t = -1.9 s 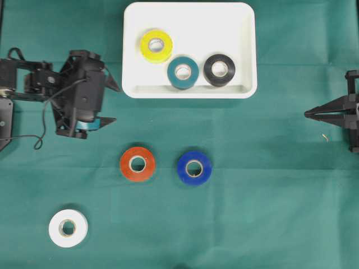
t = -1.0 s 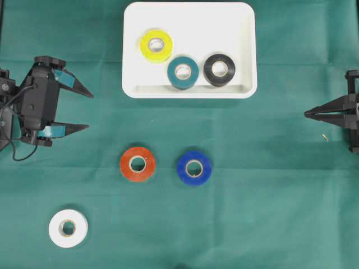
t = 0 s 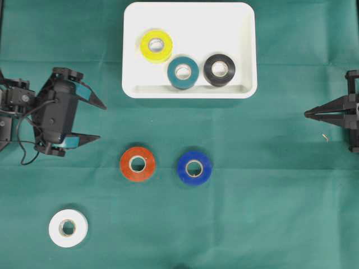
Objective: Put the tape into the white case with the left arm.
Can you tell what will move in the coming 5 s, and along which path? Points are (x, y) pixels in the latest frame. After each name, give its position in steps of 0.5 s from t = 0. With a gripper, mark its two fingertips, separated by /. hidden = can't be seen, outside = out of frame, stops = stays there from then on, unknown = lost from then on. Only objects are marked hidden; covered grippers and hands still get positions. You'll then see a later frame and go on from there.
red tape roll: (137, 164) (137, 164) (137, 164) (137, 164) (137, 164) (137, 163) (137, 162) (138, 155) (142, 131) (147, 106) (148, 83)
robot's left gripper: (105, 107)/(97, 138) (123, 123)/(113, 153) (142, 135)/(130, 165) (144, 137)/(132, 166) (149, 134)/(139, 162) (148, 137)/(141, 157) (147, 143)/(144, 151) (141, 145)/(138, 154) (144, 131)/(141, 141) (153, 89)/(151, 98) (156, 57)/(154, 67)

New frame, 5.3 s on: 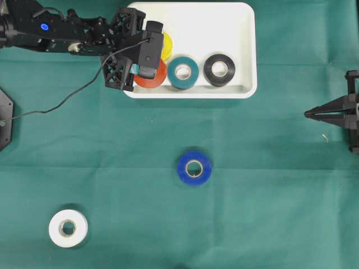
robot's left gripper: (155, 54)/(153, 64) (155, 53)/(153, 65) (157, 41)/(151, 76) (151, 47)/(145, 82) (130, 66)/(124, 103) (107, 78)/(103, 116) (93, 84)/(89, 122) (93, 84)/(88, 122) (101, 94)/(94, 131) (128, 110)/(119, 146) (162, 126)/(152, 161)

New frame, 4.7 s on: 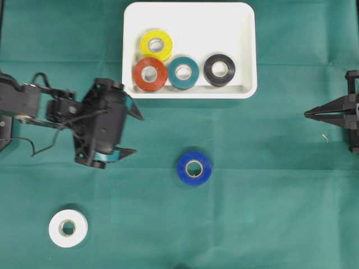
blue tape roll: (194, 168) (194, 168) (194, 168) (194, 168) (194, 168) (193, 167) (192, 167) (189, 168) (184, 161) (187, 131) (186, 97)
robot's left gripper: (143, 116)/(134, 152) (173, 131)/(163, 166) (198, 140)/(188, 174) (202, 144)/(197, 178) (201, 142)/(197, 175) (199, 150)/(197, 159) (199, 150)/(197, 160) (195, 151)/(194, 161) (191, 149)/(189, 160) (194, 111)/(192, 122) (192, 66)/(193, 76)

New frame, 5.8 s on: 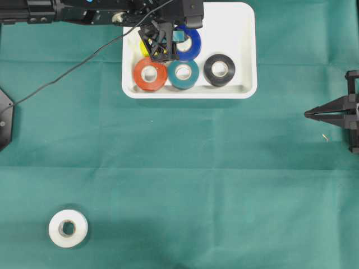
blue tape roll: (184, 43) (187, 44) (194, 40) stops
robot's left gripper: (186, 26)/(187, 36) (186, 16)/(189, 45) (176, 18)/(179, 53) (154, 40)/(154, 77) (123, 68)/(120, 106) (94, 82)/(89, 121) (87, 88)/(80, 127) (70, 115)/(57, 153) (53, 137)/(37, 171) (47, 155)/(26, 186) (59, 172)/(37, 200)

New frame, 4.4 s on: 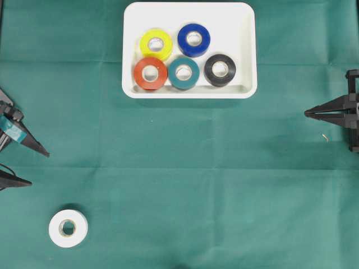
white tape roll: (68, 228) (68, 228) (68, 228) (68, 228) (68, 228) (70, 227) (72, 227) (82, 221) (112, 179) (150, 123) (180, 81)
robot's left gripper: (47, 155)/(26, 186) (58, 168)/(36, 197) (72, 190)/(49, 216) (88, 205)/(66, 229) (91, 206)/(69, 229) (84, 214)/(77, 222) (87, 219)/(80, 227) (89, 219)/(81, 227) (126, 163)/(121, 172) (157, 102)/(155, 112) (184, 63)/(183, 74)

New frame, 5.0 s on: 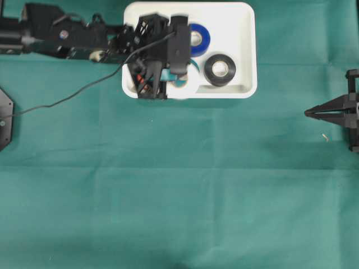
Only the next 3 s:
white tape roll: (181, 80) (202, 61) (207, 57) (215, 53) stops
robot's left gripper: (184, 62)/(184, 73) (204, 39)/(205, 49) (210, 39)/(211, 49) (207, 26)/(209, 63) (180, 36)/(181, 74) (157, 72)/(157, 110) (140, 97)/(138, 136)

